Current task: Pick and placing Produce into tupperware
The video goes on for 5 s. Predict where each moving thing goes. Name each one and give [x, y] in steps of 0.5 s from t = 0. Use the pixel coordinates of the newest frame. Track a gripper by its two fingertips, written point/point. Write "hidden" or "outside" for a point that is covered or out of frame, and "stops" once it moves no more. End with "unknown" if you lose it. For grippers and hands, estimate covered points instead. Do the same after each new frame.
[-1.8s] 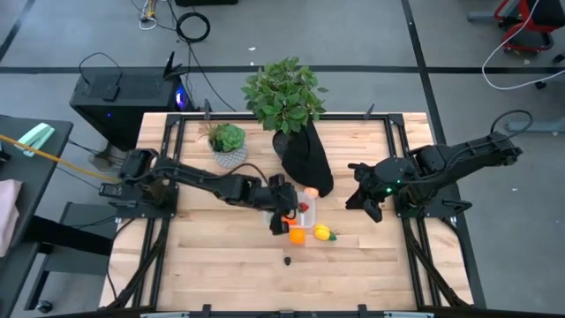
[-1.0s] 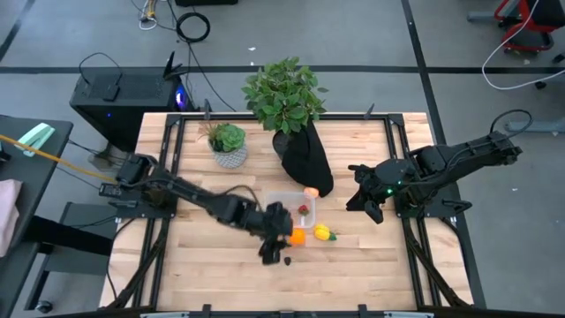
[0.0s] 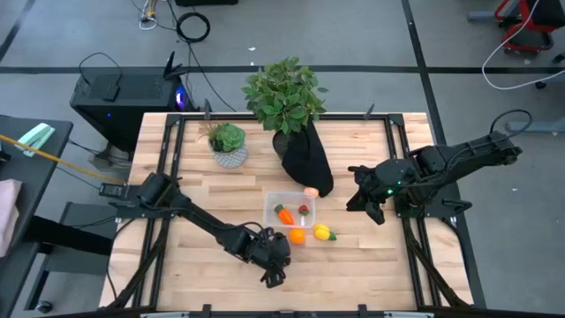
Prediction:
robot's left gripper: [283, 256]/[285, 266] [284, 254]/[287, 269] [286, 255]/[287, 272] [286, 255]/[287, 271] [287, 257]/[288, 268] [287, 258]/[288, 267] [290, 260]/[290, 269] [293, 256]/[293, 265] [299, 247]/[299, 256] [298, 208]/[300, 216] [295, 206]/[296, 214]

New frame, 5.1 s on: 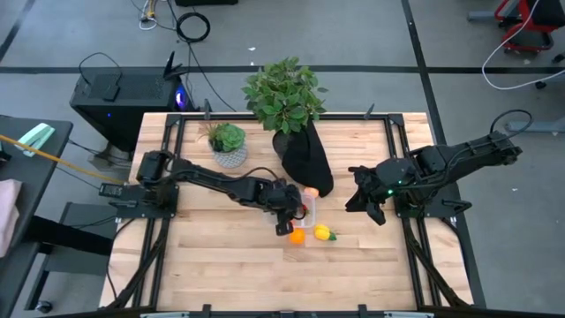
robot's left gripper: [294, 207]/[295, 214] [294, 203]/[295, 211] [293, 203]/[295, 211] [293, 203]/[295, 211] [294, 203]/[296, 213] [316, 203]/[317, 211] [315, 190]/[316, 196] [275, 183]/[275, 186] [248, 172]/[247, 175] [248, 180]/[248, 182] [250, 183]/[250, 185]
robot's right gripper: [346, 211]/[346, 207] [346, 211]/[345, 207] [346, 211]/[346, 207] [346, 211]/[346, 207] [346, 211]/[346, 207] [346, 211]/[346, 207] [346, 211]/[346, 207] [346, 211]/[346, 207] [341, 229]/[341, 225] [336, 244]/[338, 235] [328, 244]/[336, 225]

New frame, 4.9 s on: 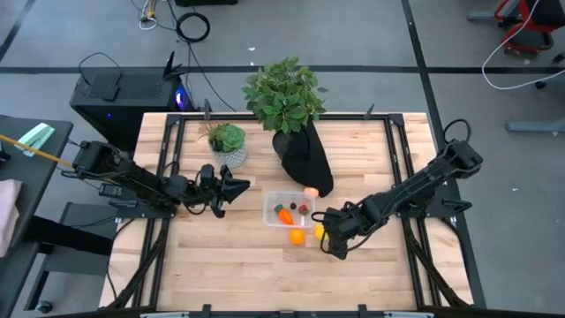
yellow bell pepper: [324, 232] [324, 232] hidden hidden hidden [320, 231] [304, 219] [294, 213] stops
robot's right gripper: [329, 246]/[337, 227] [324, 241]/[330, 220] [320, 245]/[324, 225] [318, 239]/[322, 223] [319, 237]/[322, 225] [322, 241]/[324, 229] [284, 212]/[287, 201] [289, 219]/[293, 208] [290, 218]/[294, 206] [294, 218]/[297, 206] [294, 219]/[297, 207]

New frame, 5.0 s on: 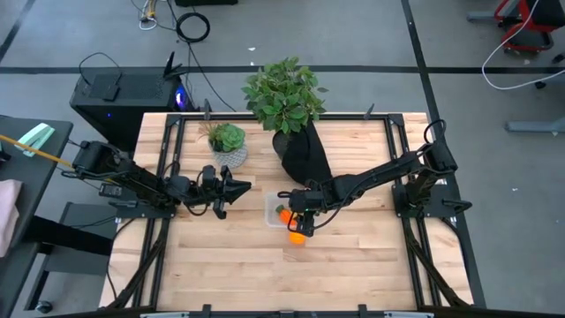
robot's left gripper: [251, 184]/[251, 186] [251, 184]/[251, 186] [251, 185]/[251, 187] [252, 185]/[251, 187] [252, 185]/[251, 187] [249, 207]/[247, 209] [245, 217]/[243, 220] stops
robot's right gripper: [294, 219]/[297, 207] [292, 220]/[295, 206] [295, 231]/[295, 215] [327, 259]/[330, 243] [322, 263]/[332, 256] [295, 298]/[304, 293] [290, 256]/[301, 256] [289, 253]/[300, 252] [285, 253]/[299, 251] [291, 247]/[304, 247] [290, 242]/[304, 241]

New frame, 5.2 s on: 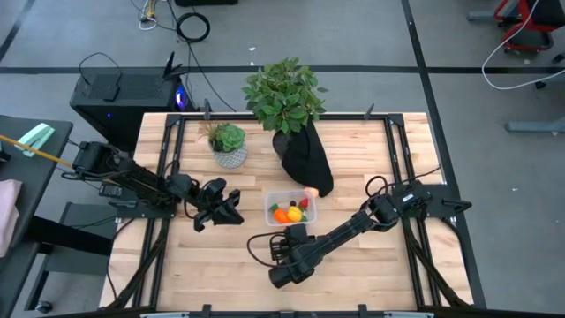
round orange: hidden [297, 233] [297, 233] [297, 233] hidden hidden hidden hidden hidden [285, 224] [275, 195]
robot's right gripper: [290, 241]/[303, 239] [287, 245]/[300, 243] [283, 255]/[298, 252] [286, 248]/[308, 244] [284, 238]/[306, 234] [283, 235]/[305, 230] [287, 236]/[303, 233] [288, 236]/[302, 233] [289, 245]/[304, 241] [283, 220]/[298, 216] [271, 197]/[285, 192]

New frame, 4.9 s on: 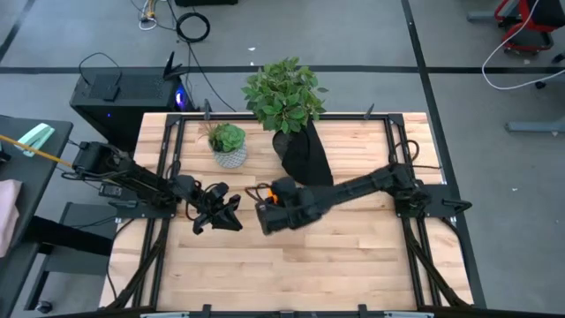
round orange: [275, 195] hidden [282, 204] stops
robot's left gripper: [242, 228]/[239, 229] [241, 226]/[238, 227] [240, 226]/[238, 227] [240, 226]/[238, 227] [240, 226]/[238, 227] [240, 225]/[238, 227] [241, 223]/[238, 225] [248, 207]/[246, 209] [251, 198]/[250, 200] stops
robot's right gripper: [271, 199]/[285, 194] [274, 200]/[289, 196] [275, 199]/[289, 196] [276, 201]/[290, 197] [274, 201]/[292, 196] [291, 200]/[309, 195] [322, 230]/[336, 218] [376, 224]/[386, 210] [365, 214]/[369, 199] [339, 189]/[344, 175] [328, 186]/[333, 176]

